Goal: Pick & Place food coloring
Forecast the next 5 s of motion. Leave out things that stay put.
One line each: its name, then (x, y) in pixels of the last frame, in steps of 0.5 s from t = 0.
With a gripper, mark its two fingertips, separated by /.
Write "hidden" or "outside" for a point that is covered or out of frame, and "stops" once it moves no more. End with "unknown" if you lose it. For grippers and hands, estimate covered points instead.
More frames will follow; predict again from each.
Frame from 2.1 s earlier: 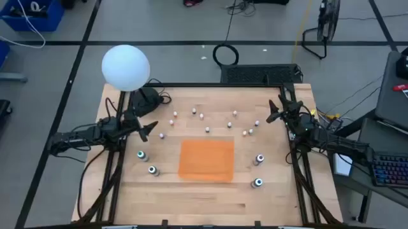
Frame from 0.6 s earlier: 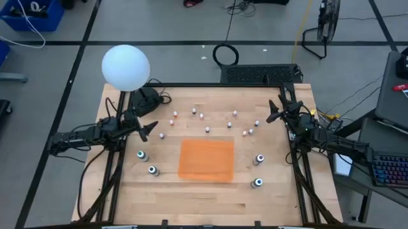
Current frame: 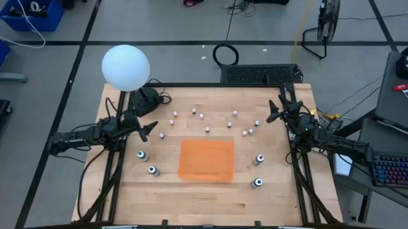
robot's right gripper: (269, 101)/(277, 97) (269, 101)/(277, 97) (269, 101)/(277, 97) (269, 101)/(277, 97) (269, 101)/(277, 97) (263, 106)/(267, 104) (261, 108)/(265, 106) (262, 106)/(269, 104) (260, 103)/(267, 99) (254, 115)/(261, 110) (256, 121)/(263, 116)

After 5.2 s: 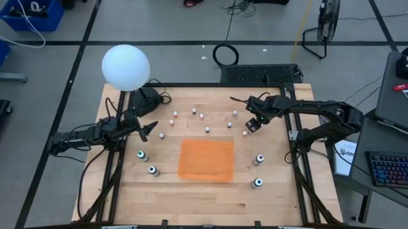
robot's right gripper: (254, 123)/(260, 119) (254, 124)/(260, 119) (253, 123)/(259, 118) (253, 123)/(258, 119) (254, 122)/(258, 119) (254, 120)/(256, 119) (245, 113)/(246, 112) (222, 137)/(223, 135) (217, 152)/(217, 151) (220, 151)/(220, 150) (219, 152)/(220, 148)

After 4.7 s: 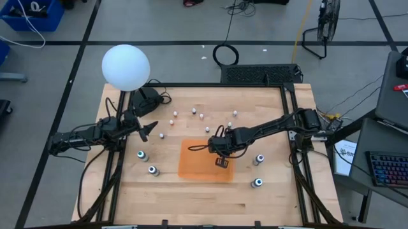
robot's right gripper: (219, 151)/(220, 149) (218, 151)/(220, 146) (239, 138)/(242, 133) (250, 125)/(254, 120) (251, 130)/(255, 125) (250, 131)/(254, 127) (248, 131)/(252, 127) (248, 131)/(252, 127) (248, 129)/(250, 128) (248, 127)/(249, 126) (233, 137)/(233, 135)

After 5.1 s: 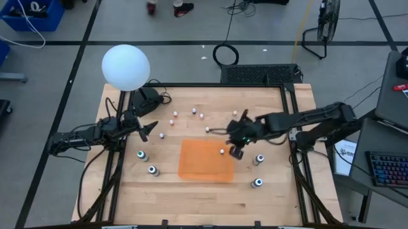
robot's right gripper: (228, 140)/(228, 139) (208, 151)/(208, 149) (209, 149)/(209, 147) (209, 151)/(210, 147) (221, 146)/(222, 140) (241, 130)/(244, 124) (241, 134)/(245, 128) (241, 134)/(244, 129) (241, 133)/(244, 129) (243, 132)/(244, 130) (233, 128)/(234, 126)

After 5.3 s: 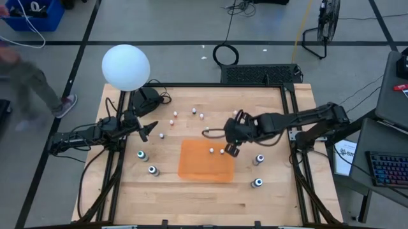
robot's right gripper: (229, 135)/(230, 134) (224, 154)/(225, 153) (221, 160)/(222, 159) (220, 162)/(220, 159) (221, 156)/(223, 148) (231, 120)/(234, 113) (236, 107)/(239, 102) (232, 113)/(235, 108) (231, 116)/(234, 111) stops

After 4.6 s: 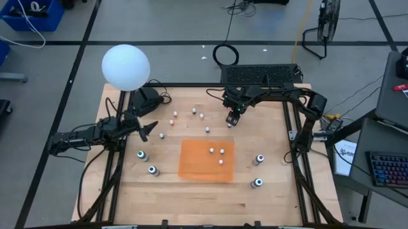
robot's right gripper: (231, 115)/(233, 110) (233, 115)/(233, 113) (224, 123)/(225, 122) (226, 148)/(227, 146) (226, 157)/(226, 155) (225, 159)/(226, 157) (224, 166)/(227, 159) (223, 143)/(225, 136) (228, 120)/(231, 115) (228, 125)/(231, 119) (227, 125)/(230, 119)

